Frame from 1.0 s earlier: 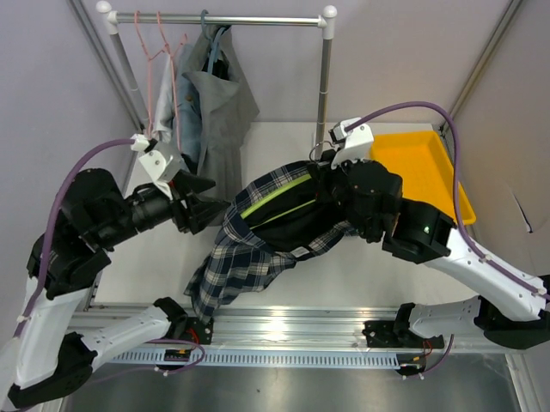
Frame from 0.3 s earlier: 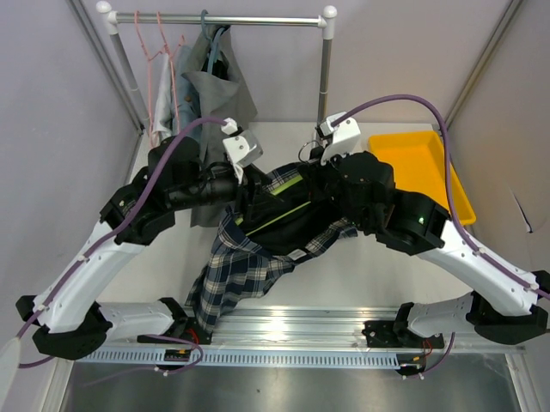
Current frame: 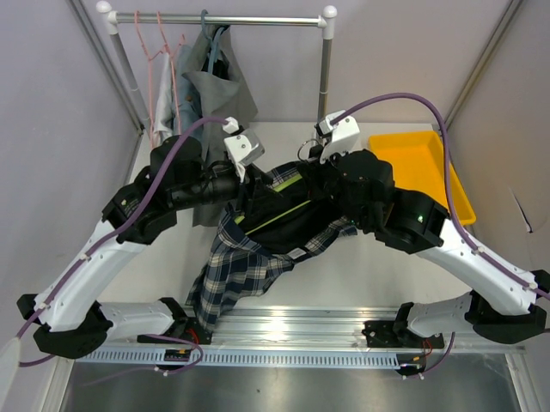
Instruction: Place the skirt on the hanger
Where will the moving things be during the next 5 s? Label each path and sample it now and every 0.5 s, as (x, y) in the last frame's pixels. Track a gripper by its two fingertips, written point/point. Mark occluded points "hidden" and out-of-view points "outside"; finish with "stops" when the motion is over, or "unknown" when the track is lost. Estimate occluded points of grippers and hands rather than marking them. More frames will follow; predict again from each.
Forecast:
navy plaid skirt: (266, 233) (264, 231) (265, 229) (263, 218) (252, 182) (252, 157) (264, 133) (277, 122) (275, 126) stops
lime green hanger: (295, 191) (292, 188) (291, 185) (279, 175) (256, 137) (253, 104) (262, 80) (274, 72) stops
robot's left gripper: (274, 181)/(282, 195) (277, 184)/(283, 194) (281, 185)/(282, 187) (273, 181)/(274, 182) (241, 143)/(242, 144) (243, 108)/(245, 109) (253, 83)/(254, 83) (266, 73)/(267, 73) (262, 74)/(277, 76) (215, 80)/(246, 86) (191, 168)/(218, 177)
robot's right gripper: (301, 163)/(301, 163) (300, 161)/(300, 161) (302, 160)/(303, 159) (302, 157)/(336, 149) (355, 141)/(392, 143) (359, 145)/(396, 148) (364, 146)/(401, 149) (363, 149)/(400, 152) (361, 155)/(397, 157) (343, 174)/(378, 174) (341, 194)/(374, 194)

